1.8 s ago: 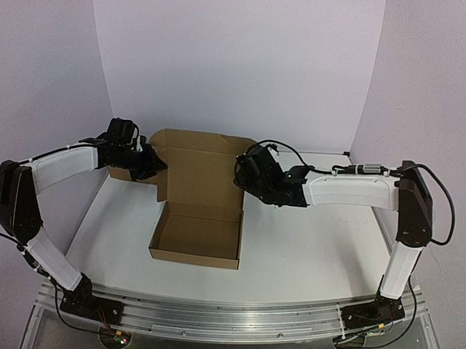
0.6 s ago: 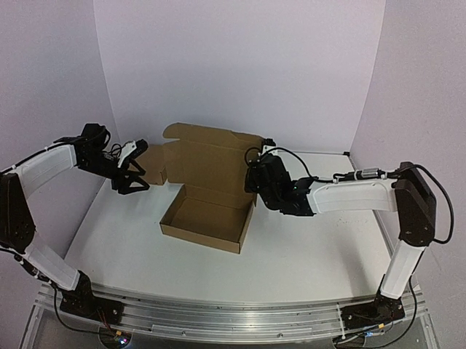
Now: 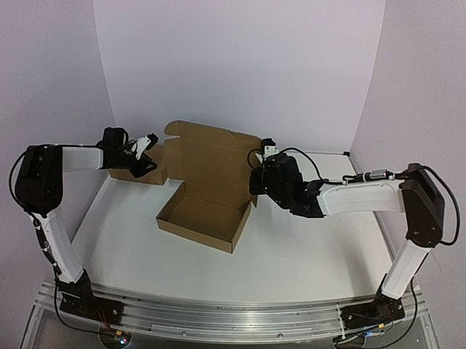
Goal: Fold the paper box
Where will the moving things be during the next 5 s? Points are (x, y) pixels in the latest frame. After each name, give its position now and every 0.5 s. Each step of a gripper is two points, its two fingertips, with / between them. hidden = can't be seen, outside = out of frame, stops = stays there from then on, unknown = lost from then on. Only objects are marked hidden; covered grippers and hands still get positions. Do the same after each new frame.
brown cardboard box with flaps: (210, 187) (209, 185) (209, 186) (208, 188) (217, 189) (214, 194) (211, 196) (210, 200) (212, 203) (215, 206) (216, 202)
robot's left gripper: (151, 161)/(156, 166) (166, 158)/(171, 165) (174, 163)/(177, 173) (175, 168)/(177, 179) (163, 173)/(164, 186) (148, 170)/(149, 183) (152, 153)/(155, 165) (171, 158)/(170, 175) (171, 173)/(165, 192) (173, 170)/(166, 191) (174, 176)/(166, 201)
robot's right gripper: (256, 172)/(256, 172) (255, 172)/(255, 172) (252, 169)/(253, 169) (252, 173)/(252, 173) (261, 173)/(261, 173) (266, 176)/(267, 176) (262, 180)/(262, 180) (261, 181)/(261, 181) (261, 177)/(261, 177) (260, 176)/(260, 176) (266, 174)/(266, 174)

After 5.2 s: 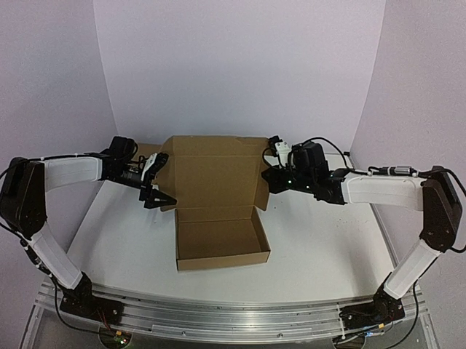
brown cardboard box with flaps: (216, 198) (213, 196) (210, 194) (210, 194) (212, 196) (223, 198) (231, 195) (234, 193) (240, 195) (248, 204) (256, 212)
robot's left gripper: (180, 177)/(176, 201) (155, 155)/(151, 180) (156, 155)/(157, 173) (164, 152)/(164, 170) (175, 162)/(172, 182) (182, 169)/(177, 189) (190, 171)/(184, 189) (195, 174)/(192, 186) (203, 176)/(199, 186) (233, 189)/(231, 208) (242, 187)/(251, 209)

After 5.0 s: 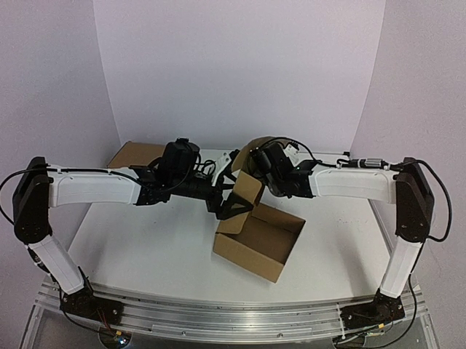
brown cardboard box with flaps: (256, 213) (240, 206) (217, 192) (216, 189) (213, 186) (212, 187) (215, 198) (217, 209) (217, 221) (216, 233) (215, 243)
robot's left gripper: (241, 185)/(252, 207) (223, 176)/(223, 177) (197, 170)/(197, 171) (199, 161)/(199, 162) (193, 151)/(193, 151) (192, 147)/(191, 148) (191, 146)/(190, 147) (199, 180)/(198, 183) (197, 198)/(194, 214) (184, 193)/(176, 224) (170, 193)/(163, 225)
robot's right gripper: (270, 171)/(270, 172) (264, 176)/(272, 180) (277, 191)/(296, 174) (313, 181)/(326, 162) (286, 186)/(286, 170) (258, 183)/(259, 172) (253, 169)/(253, 168) (256, 197)/(256, 197) (257, 211)/(258, 208) (260, 220)/(263, 210) (274, 225)/(281, 203)

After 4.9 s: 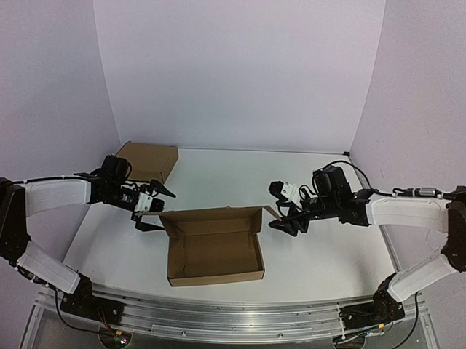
brown cardboard box with flaps: (215, 244) (215, 240) (214, 240) (212, 244) (201, 252) (199, 254) (198, 254) (198, 254) (197, 249) (186, 221) (192, 212)
robot's left gripper: (174, 196)/(166, 228) (145, 185)/(144, 209) (144, 159)/(143, 180) (146, 183)/(142, 205) (144, 199)/(137, 223) (148, 214)/(140, 241) (125, 167)/(126, 203) (124, 198)/(120, 228) (126, 212)/(126, 218) (135, 179)/(136, 180) (153, 174)/(153, 174)
robot's right gripper: (270, 224)/(277, 204) (298, 210)/(305, 189) (286, 203)/(288, 182) (276, 217)/(276, 197) (260, 234)/(259, 212) (241, 234)/(244, 212) (256, 218)/(272, 203) (253, 248)/(268, 225) (252, 229)/(257, 224) (242, 206)/(242, 206) (234, 197)/(235, 197)

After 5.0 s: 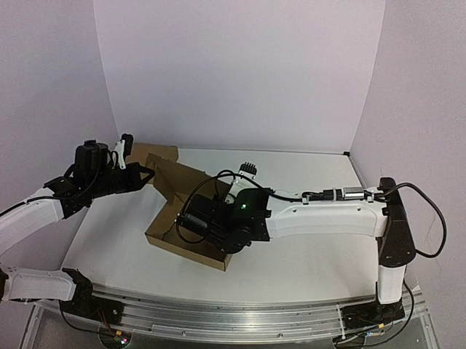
brown cardboard box with flaps: (192, 212) (206, 213) (220, 214) (228, 214) (229, 212) (232, 212) (229, 214) (228, 216) (229, 214) (229, 216) (227, 218)
robot's left gripper: (153, 174)/(153, 174) (159, 204)/(160, 204) (168, 222)/(168, 222) (176, 230)/(182, 239) (172, 204)/(174, 231) (210, 216)/(204, 240) (209, 236)/(208, 240) (205, 240)/(205, 240) (206, 231)/(206, 231) (206, 229)/(205, 233) (176, 179)/(185, 195)
robot's right gripper: (234, 197)/(235, 197) (241, 205)/(242, 205) (259, 229)/(260, 229) (270, 241)/(271, 241) (270, 239)/(271, 238) (272, 237)/(273, 237) (267, 246)/(276, 243) (273, 244)/(292, 244) (250, 220)/(274, 227) (250, 230)/(268, 236) (257, 234)/(282, 241)

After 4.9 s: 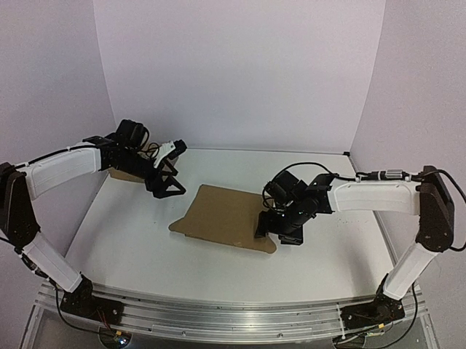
robot's left gripper: (177, 176)/(185, 193) (172, 222)/(183, 226) (177, 230)/(185, 233) (180, 238)/(186, 240) (181, 244)/(187, 245) (185, 236)/(191, 237) (187, 238)/(192, 239) (189, 236)/(195, 237) (184, 221)/(186, 232) (213, 224)/(205, 254) (220, 223)/(214, 243)
robot's right gripper: (256, 235)/(281, 241) (255, 237)/(283, 246) (251, 240)/(268, 247) (252, 244)/(266, 250) (256, 244)/(270, 247) (256, 240)/(281, 241) (266, 235)/(279, 237) (266, 235)/(276, 236) (267, 234)/(277, 235) (265, 233)/(286, 234) (271, 198)/(295, 200)

